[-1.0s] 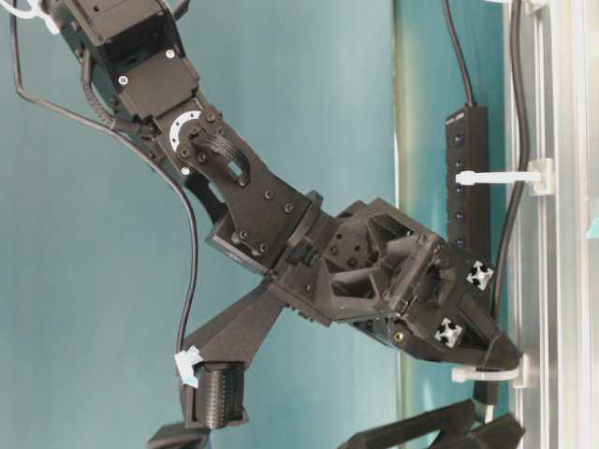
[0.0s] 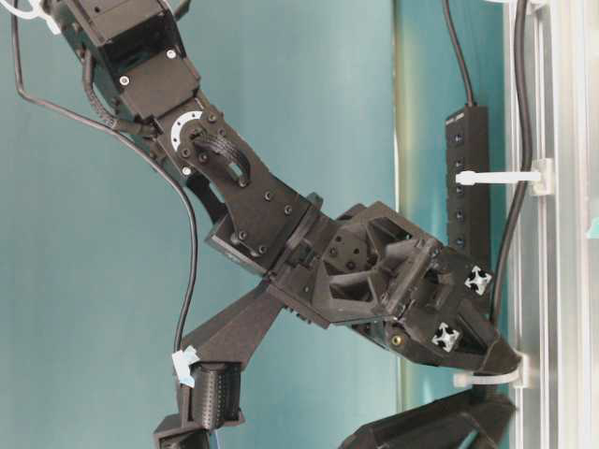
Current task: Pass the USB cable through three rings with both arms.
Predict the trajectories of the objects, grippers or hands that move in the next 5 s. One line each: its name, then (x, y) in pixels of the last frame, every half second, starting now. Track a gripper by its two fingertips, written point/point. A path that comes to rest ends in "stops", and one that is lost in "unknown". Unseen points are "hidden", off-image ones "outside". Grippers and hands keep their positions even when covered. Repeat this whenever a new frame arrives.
black USB cable: (516, 208) (516, 208) (515, 212) (521, 221) (528, 233) (527, 241) (527, 243) (528, 247) (529, 251) stops
left gripper: (518, 364)/(505, 368) (520, 364)/(506, 368) (534, 353)/(510, 355) (507, 320)/(479, 320) (446, 275)/(421, 275) (360, 225)/(332, 228) (308, 207)/(279, 212) (303, 205)/(275, 209) (310, 201)/(284, 204) stops
right gripper: (514, 404)/(480, 395) (506, 400)/(491, 393) (504, 409)/(490, 401) (489, 428)/(475, 421) (471, 445)/(459, 440) outside outside outside (368, 443)/(359, 436) (360, 441)/(352, 433) (360, 441)/(352, 433)

